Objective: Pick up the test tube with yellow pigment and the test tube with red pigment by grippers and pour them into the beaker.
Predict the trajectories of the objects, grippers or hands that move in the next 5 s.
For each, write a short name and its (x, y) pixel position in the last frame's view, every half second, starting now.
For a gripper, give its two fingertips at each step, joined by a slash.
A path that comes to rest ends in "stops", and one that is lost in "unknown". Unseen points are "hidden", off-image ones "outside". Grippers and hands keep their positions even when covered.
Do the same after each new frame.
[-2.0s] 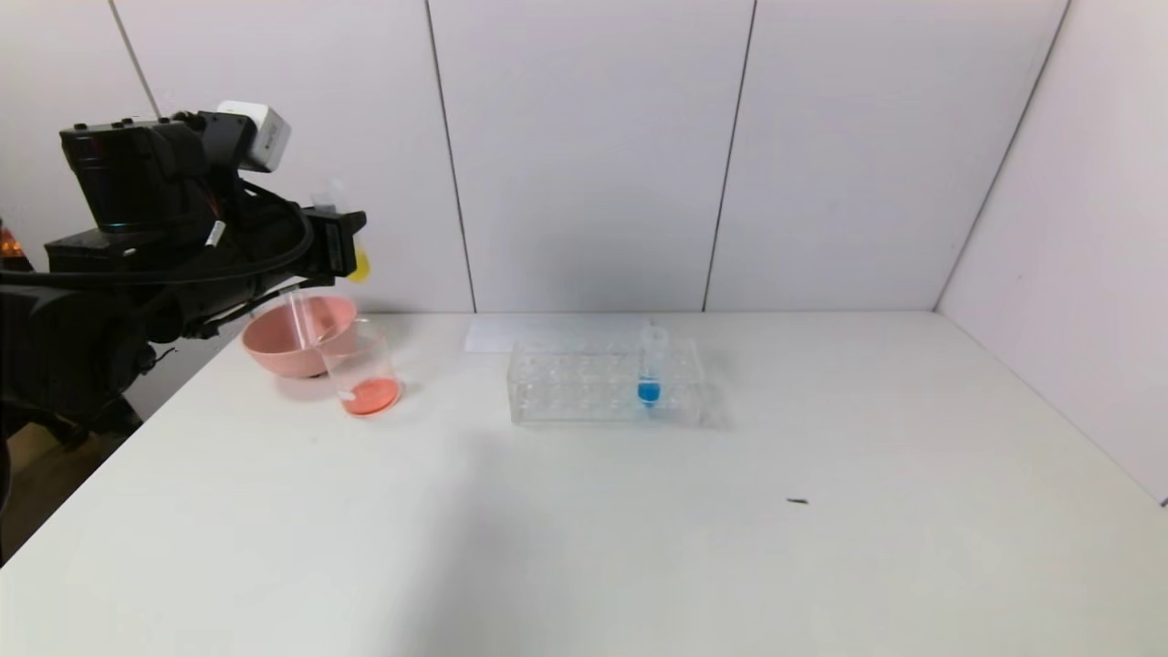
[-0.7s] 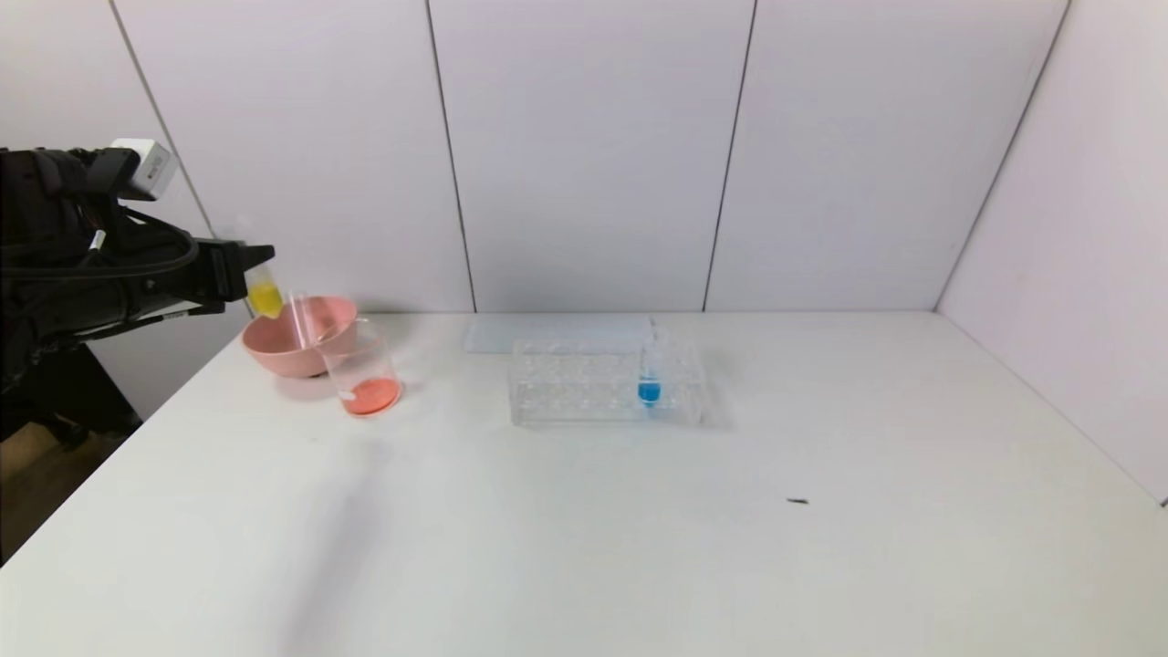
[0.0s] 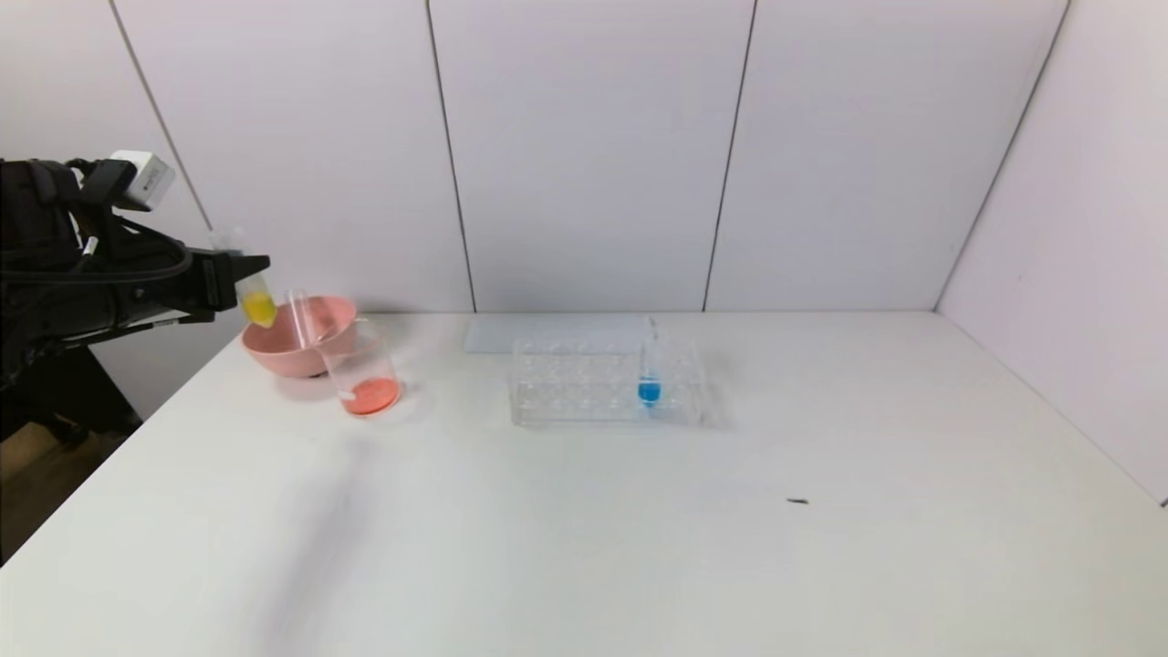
test tube with yellow pigment: (243, 277) (250, 289) (250, 294) (261, 303) (268, 308) (266, 315) (260, 317) (259, 315) (250, 313) stops
robot's left gripper: (241, 260)/(259, 262) (249, 272)/(266, 274) (249, 275)/(266, 279) (263, 280)/(278, 285) (273, 293)/(286, 300) (272, 299)/(284, 307) (270, 298)/(281, 308) (270, 297)/(280, 306) (258, 299)/(265, 310) (260, 300)/(266, 312) (266, 307)/(271, 319)

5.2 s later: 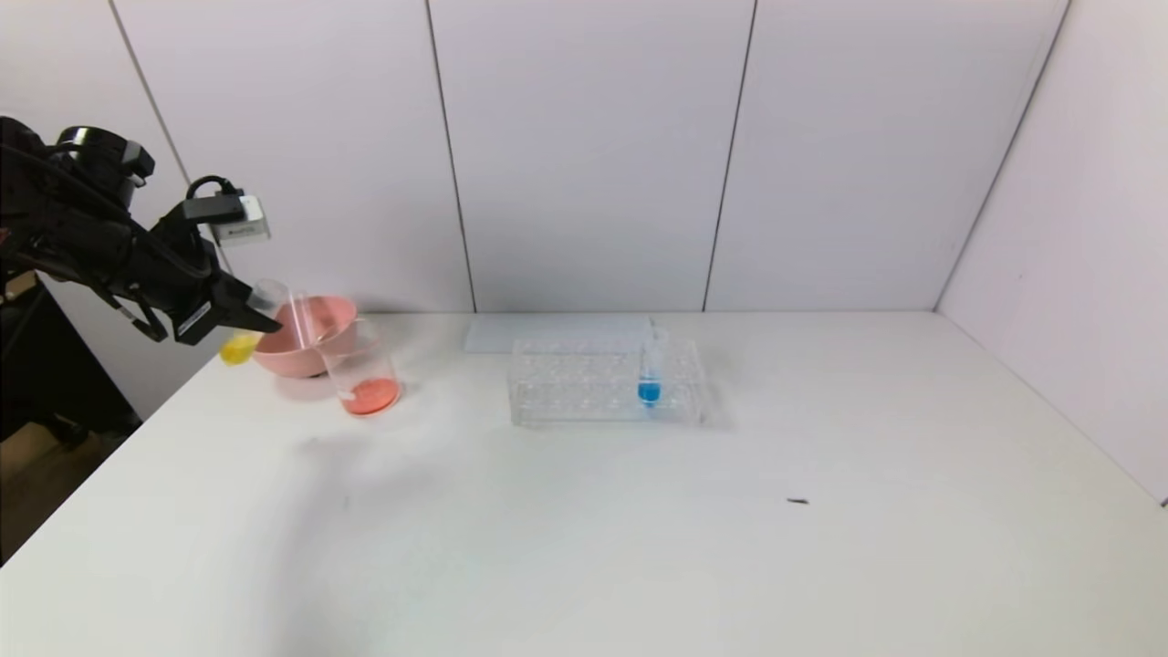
test tube with yellow pigment: (252, 323) (254, 325) (263, 325) (274, 323) stops
robot's left gripper: (268, 310)/(273, 323) (270, 313)/(273, 328) (281, 313)/(284, 328) (290, 313)/(293, 328) (299, 310)/(302, 326) (302, 310)/(304, 326) (297, 312)/(298, 328) stops

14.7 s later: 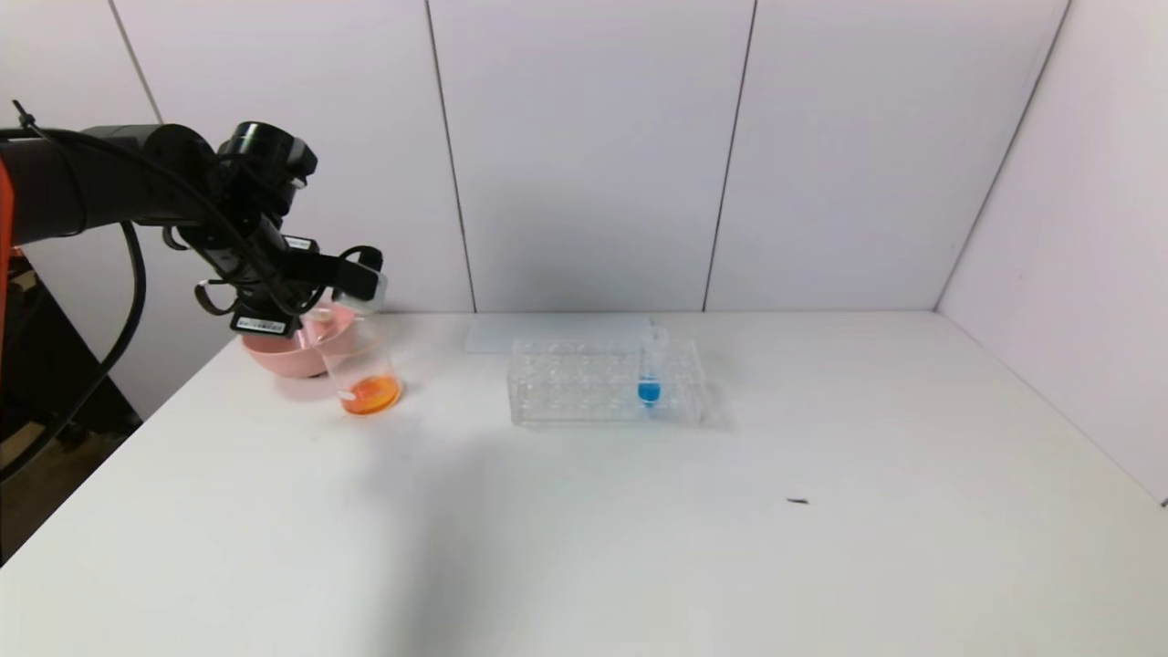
test tube with yellow pigment: (285, 310) (290, 317) (296, 318) (303, 319) (311, 319) (304, 303) (299, 278) (297, 253) (292, 241) stops
robot's left gripper: (304, 304)/(299, 321) (308, 305)/(305, 323) (313, 309)/(312, 326) (319, 306)/(321, 323) (328, 306)/(334, 320) (313, 293)/(323, 304) (300, 245)/(316, 251) (291, 232)/(308, 234) (282, 224)/(300, 225) (274, 226)/(292, 227) (270, 216)/(288, 215)

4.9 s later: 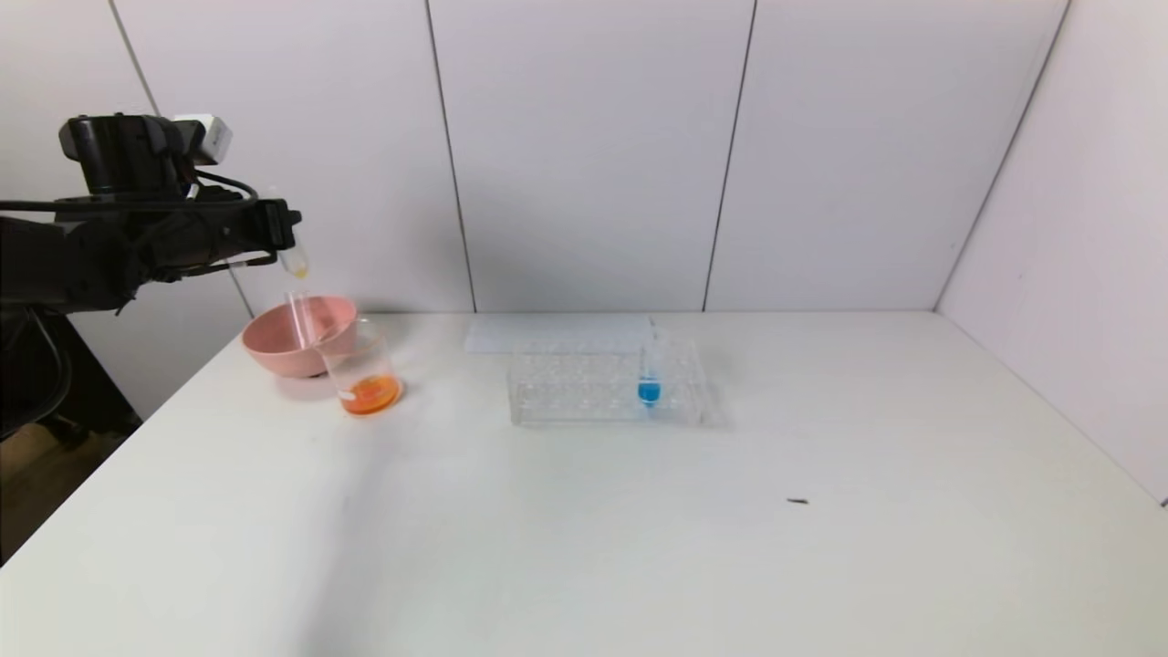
test tube with yellow pigment: (287, 234) (294, 252) (301, 270) (308, 287) (313, 299) (317, 306) (318, 312) (318, 321) stops
robot's left gripper: (273, 218)/(291, 217) (266, 219)/(284, 218) (289, 246)/(305, 245) (300, 268)/(316, 266) (307, 279)/(322, 277) (310, 288)/(325, 286) (308, 289)/(329, 287) (287, 288)/(347, 282) (274, 266)/(343, 260) (231, 227)/(311, 221) (178, 194)/(276, 192)

